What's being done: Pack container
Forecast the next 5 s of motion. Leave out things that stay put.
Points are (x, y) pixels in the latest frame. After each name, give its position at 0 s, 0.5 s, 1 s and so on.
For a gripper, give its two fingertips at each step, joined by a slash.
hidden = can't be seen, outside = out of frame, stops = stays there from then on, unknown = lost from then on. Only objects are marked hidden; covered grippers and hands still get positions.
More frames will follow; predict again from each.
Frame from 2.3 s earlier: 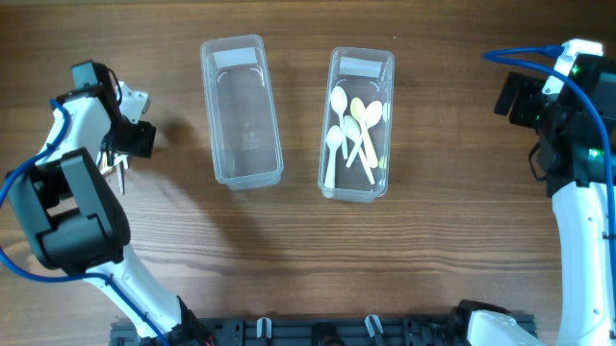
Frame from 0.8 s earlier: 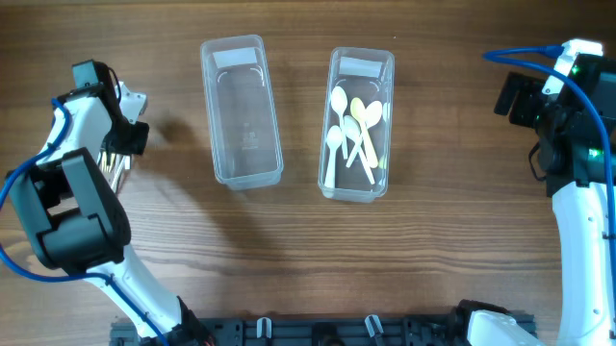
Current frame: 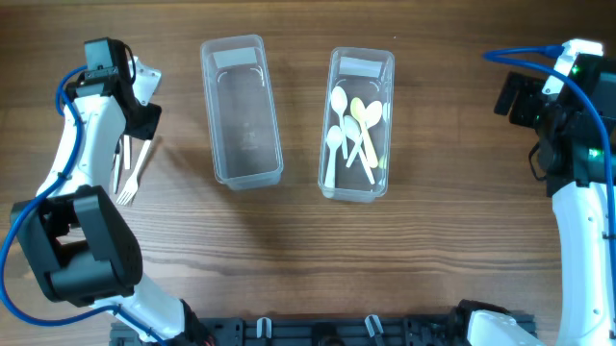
white plastic fork: (135, 172) (138, 172) (138, 170) (140, 160) (146, 140) (153, 119) (216, 100) (235, 105) (240, 117) (243, 124) (243, 124)
robot's left gripper: (132, 120)/(146, 125) (146, 148)/(160, 151) (123, 168)/(145, 168) (135, 172)/(152, 172) (144, 172)/(145, 172) (156, 138)/(157, 138) (216, 90)/(216, 90) (242, 99)/(242, 99) (212, 106)/(254, 102) (114, 119)/(154, 114) (111, 139)/(139, 133)

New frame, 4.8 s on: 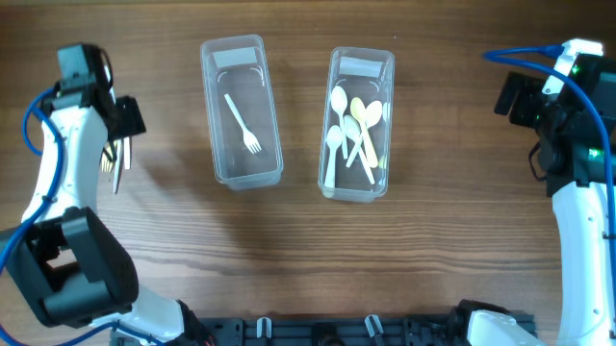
white plastic fork: (118, 156) (118, 156) (118, 156) (118, 156) (117, 156) (115, 157) (115, 157) (117, 156) (120, 156) (134, 149) (152, 145)
robot's left gripper: (97, 131)/(133, 123) (117, 139)/(144, 134) (116, 145)/(137, 140) (121, 143)/(136, 141) (121, 144)/(129, 142) (111, 144)/(140, 139) (114, 131)/(140, 129) (118, 134)/(141, 133) (123, 135)/(138, 134) (121, 129)/(132, 129) (106, 114)/(129, 114)

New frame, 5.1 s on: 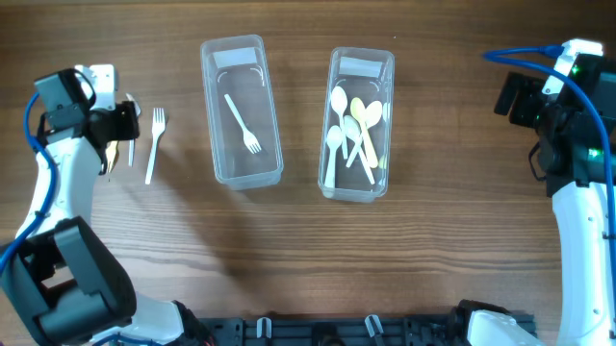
white plastic fork: (155, 145) (158, 139) (155, 116) (142, 93) hidden (267, 133) stops
white plastic fork: (132, 130) (132, 130) (132, 130) (132, 130) (132, 130) hidden (134, 130) (142, 128) (153, 108) (186, 94) (245, 131)
robot's left gripper: (110, 113)/(139, 112) (156, 129)/(169, 130) (162, 129)/(162, 129) (189, 99)/(189, 99) (218, 103)/(261, 97) (141, 109)/(184, 90) (112, 122)/(147, 110) (131, 131)/(162, 127) (149, 129)/(149, 129) (202, 96)/(202, 96) (223, 98)/(250, 95)

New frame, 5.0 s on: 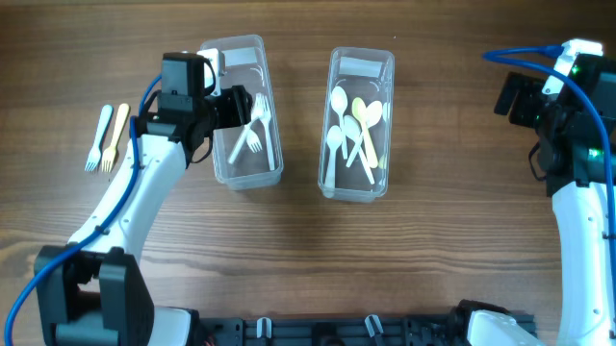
yellow plastic fork: (115, 138) hidden (115, 138) hidden (127, 138) (145, 118) (165, 92) (191, 82) (229, 104) (225, 122) (225, 122)
robot's left gripper: (223, 101)/(251, 98) (97, 102)/(141, 97) (99, 141)/(139, 140) (105, 146)/(138, 147) (121, 149)/(153, 150) (141, 145)/(143, 144) (143, 128)/(143, 128) (224, 100)/(224, 100) (222, 100)/(239, 92) (188, 93)/(214, 82) (65, 137)/(103, 122)

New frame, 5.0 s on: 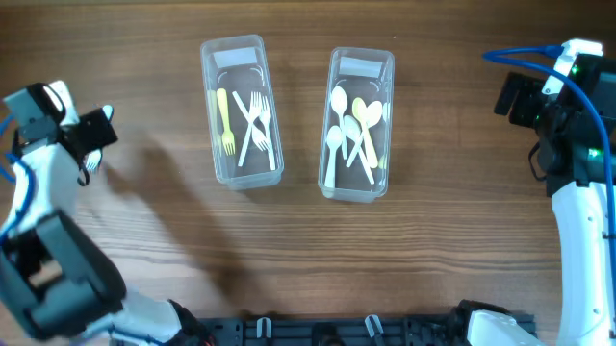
light blue plastic fork: (99, 138) (103, 138) (113, 138) (133, 131) (136, 133) (133, 126) (168, 92) (246, 98) (234, 117) stops
robot's left gripper: (67, 139)/(106, 125) (90, 138)/(123, 136) (113, 137)/(136, 136) (139, 134)/(140, 134) (141, 136)/(141, 136) (136, 139)/(136, 139) (173, 84)/(173, 84) (248, 101)/(249, 101) (226, 91)/(265, 84) (136, 70)/(182, 57) (135, 70)/(180, 57)

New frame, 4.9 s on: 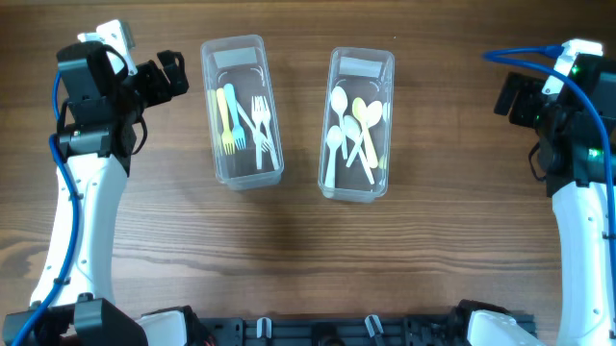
robot's right gripper: (510, 79)/(569, 91) (510, 79)/(569, 91) (511, 79)/(569, 91) (533, 96)/(614, 104) (554, 198)/outside (469, 181)/(530, 176) (438, 177)/(488, 172) (433, 179)/(484, 172) (421, 186)/(474, 170) stops

